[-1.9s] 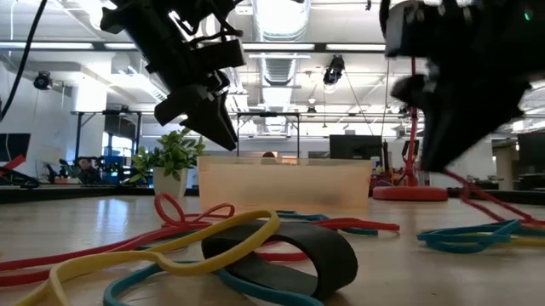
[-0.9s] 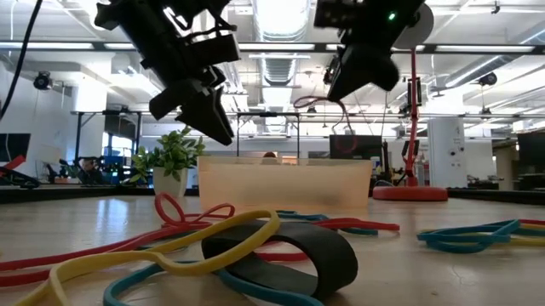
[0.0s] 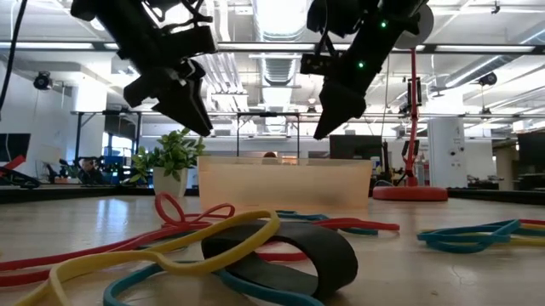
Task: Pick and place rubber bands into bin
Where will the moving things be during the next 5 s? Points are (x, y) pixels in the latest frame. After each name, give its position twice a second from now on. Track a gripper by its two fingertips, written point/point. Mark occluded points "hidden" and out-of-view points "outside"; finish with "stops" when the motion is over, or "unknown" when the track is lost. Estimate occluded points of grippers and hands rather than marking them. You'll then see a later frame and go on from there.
red rubber band: (192, 212) (192, 212) (192, 212) (195, 214) (197, 215) (198, 216) (198, 217) (199, 217) (205, 214) (209, 203) (221, 145)
robot's left gripper: (210, 130)/(208, 133) (198, 133)/(191, 132) (171, 114)/(150, 108) (182, 203)/(161, 208) (215, 186)/(199, 192) (216, 184)/(207, 187) (196, 194)/(184, 198) (196, 208)/(183, 213) (214, 194)/(203, 198) (219, 215)/(215, 217) (244, 123)/(244, 123)
robot's right gripper: (316, 140)/(317, 139) (317, 144)/(316, 139) (325, 142)/(322, 137) (333, 138)/(330, 135) (338, 145)/(336, 142) (344, 151)/(342, 149) (347, 152)/(345, 150) (347, 152)/(345, 150) (347, 152)/(345, 150) (349, 153)/(347, 151) (354, 156)/(352, 154)

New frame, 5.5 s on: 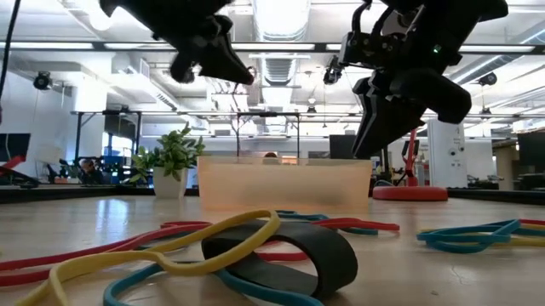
robot's left gripper: (251, 81)/(251, 81) (254, 119)/(254, 119) (255, 143)/(255, 145) (211, 131)/(204, 133) (121, 114)/(102, 106) (1, 200)/outside outside outside outside outside (64, 213)/(64, 213)
robot's right gripper: (358, 158)/(356, 156) (360, 160)/(358, 158) (360, 161)/(358, 159) (367, 168)/(365, 166) (363, 174)/(361, 172) (362, 172)/(360, 170) (362, 164)/(360, 162) stops

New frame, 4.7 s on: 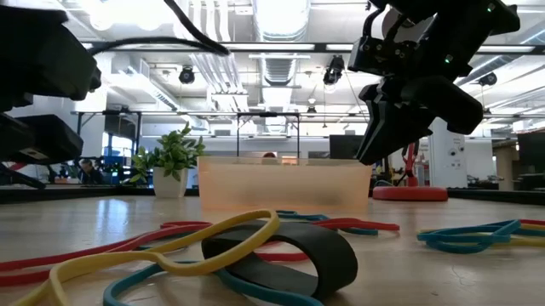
yellow rubber band: hidden (70, 200) (168, 139) hidden hidden hidden hidden hidden hidden hidden hidden
robot's left gripper: outside (109, 175)/(109, 175) (193, 101)/(193, 101) (239, 108)/(239, 108) (251, 132)/(251, 133) (250, 124)/(251, 131) (237, 120)/(237, 126) (211, 81)/(210, 83) (197, 79)/(196, 80) (196, 83)/(196, 84) (196, 84)/(195, 85)
robot's right gripper: (363, 164)/(360, 162) (363, 164)/(361, 163) (363, 164)/(361, 162) (363, 165)/(361, 163) (364, 165)/(362, 163) (389, 182)/(387, 180) (422, 174)/(418, 172) (477, 95)/(467, 100) (506, 186)/(489, 186) (512, 200)/(493, 197) (525, 225)/(494, 217)

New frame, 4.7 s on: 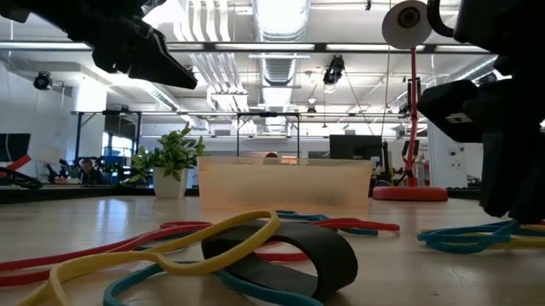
blue rubber band: (479, 236) (479, 236) (477, 237) (476, 237) (476, 237) (476, 237) (476, 237) (474, 238) (475, 221) (455, 189) (398, 173)
robot's right gripper: (516, 222)/(497, 217) (531, 227)/(489, 216) (525, 256)/(490, 243) (497, 206)/(496, 206) (494, 194)/(482, 191) (521, 210)/(484, 203) (515, 222)/(490, 216) (518, 255)/(494, 247) (507, 243)/(507, 243) (459, 119)/(459, 119) (342, 91)/(342, 91)

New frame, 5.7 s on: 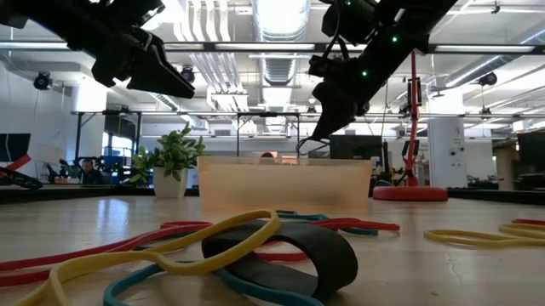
red rubber band: (322, 238) (322, 238) (322, 238) (322, 238) (322, 238) (323, 238) (309, 206) (290, 167) (271, 127) hidden hidden
robot's right gripper: (314, 141)/(314, 141) (311, 144)/(314, 143) (355, 151)/(349, 151) (361, 181)/(350, 180) (371, 222)/(361, 220) (366, 236)/(359, 234) (363, 228)/(363, 228) (329, 137)/(329, 137) (287, 64)/(287, 64) (284, 87)/(284, 87) (303, 120)/(303, 120)

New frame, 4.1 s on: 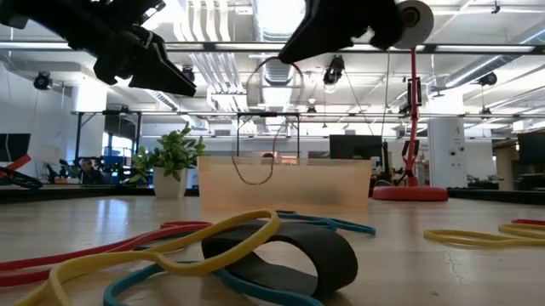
robot's left gripper: (195, 89)/(194, 91) (195, 89)/(194, 91) (195, 89)/(194, 91) (195, 89)/(194, 91) (184, 84)/(173, 82) (169, 157)/(145, 154) (186, 207)/(156, 208) (192, 203)/(164, 205) (195, 219)/(167, 223) (196, 229)/(169, 233) (177, 252)/(158, 254)
robot's right gripper: (282, 62)/(282, 62) (289, 96)/(289, 96) (306, 126)/(306, 126) (315, 148)/(315, 147) (313, 142)/(310, 142) (351, 102)/(340, 107) (375, 80)/(365, 86) (405, 44)/(393, 51) (427, 10)/(415, 19) outside/(422, 7) (426, 4)/(415, 11)

